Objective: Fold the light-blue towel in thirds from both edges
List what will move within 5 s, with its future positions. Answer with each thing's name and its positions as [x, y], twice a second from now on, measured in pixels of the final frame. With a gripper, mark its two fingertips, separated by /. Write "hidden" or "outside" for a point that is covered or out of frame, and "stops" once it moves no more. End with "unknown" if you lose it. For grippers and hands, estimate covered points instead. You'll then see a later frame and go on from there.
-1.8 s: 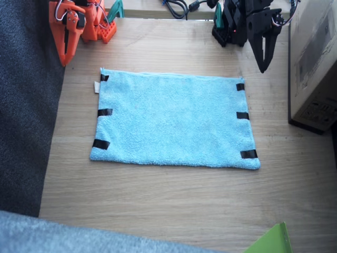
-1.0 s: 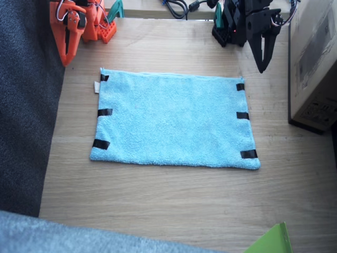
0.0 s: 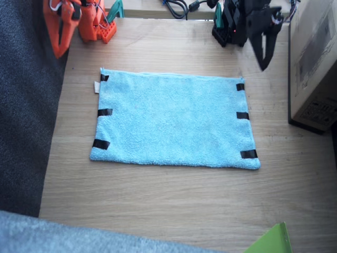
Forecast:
left gripper: [57, 58]/[59, 57] [71, 82]/[75, 81] [84, 101]/[93, 99] [94, 101]/[112, 94] [93, 104]/[111, 97] [94, 105]/[112, 100] stops
right gripper: [262, 71]/[264, 70] [266, 81]/[270, 80] [268, 90]/[275, 89] [265, 90]/[277, 90] [264, 91]/[276, 90] [263, 90]/[274, 89] [246, 96]/[259, 98] [243, 102]/[258, 103] [240, 103]/[256, 105] [239, 105]/[254, 107] [239, 106]/[253, 109]

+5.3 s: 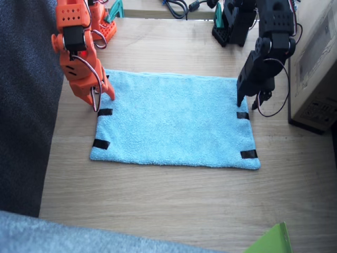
light-blue towel: [174, 120] [174, 120] [174, 120] [174, 120] [175, 120] [177, 119] [180, 119] [186, 119] [189, 119] stops
left gripper: [94, 105]/[113, 100] [94, 105]/[113, 100] [96, 106]/[106, 103] [98, 106]/[103, 104] [102, 102]/[106, 100] [109, 95]/[113, 93] [123, 91]/[126, 89] [141, 94]/[143, 91] [144, 98]/[150, 93] [137, 103]/[149, 94] [129, 107]/[148, 94]
right gripper: [239, 106]/[253, 110] [239, 106]/[249, 108] [239, 106]/[245, 106] [238, 105]/[244, 105] [238, 105]/[244, 104] [238, 104]/[243, 103] [237, 104]/[243, 103] [237, 104]/[243, 103] [236, 103]/[242, 102] [235, 101]/[240, 101] [233, 100]/[238, 99]

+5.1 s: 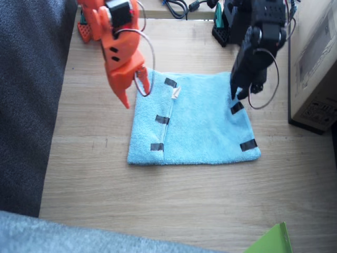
light-blue towel: [191, 119] [189, 118] [181, 118] [175, 118] [172, 118] [171, 118] stops
left gripper: [128, 108]/[147, 94] [124, 107]/[144, 94] [122, 105]/[143, 93] [119, 102]/[140, 89] [108, 97]/[124, 87] [92, 91]/[103, 84] [76, 85]/[81, 82] [66, 76]/[70, 76] [59, 67]/[65, 68] [63, 66]/[72, 68] [65, 67]/[71, 67]
right gripper: [233, 100]/[238, 99] [224, 88]/[230, 88] [211, 83]/[217, 84] [196, 84]/[200, 87] [209, 83]/[213, 85] [244, 77]/[247, 78] [278, 71]/[280, 71] [283, 70]/[286, 69] [271, 71]/[273, 70] [265, 72]/[267, 71] [262, 73]/[264, 72]

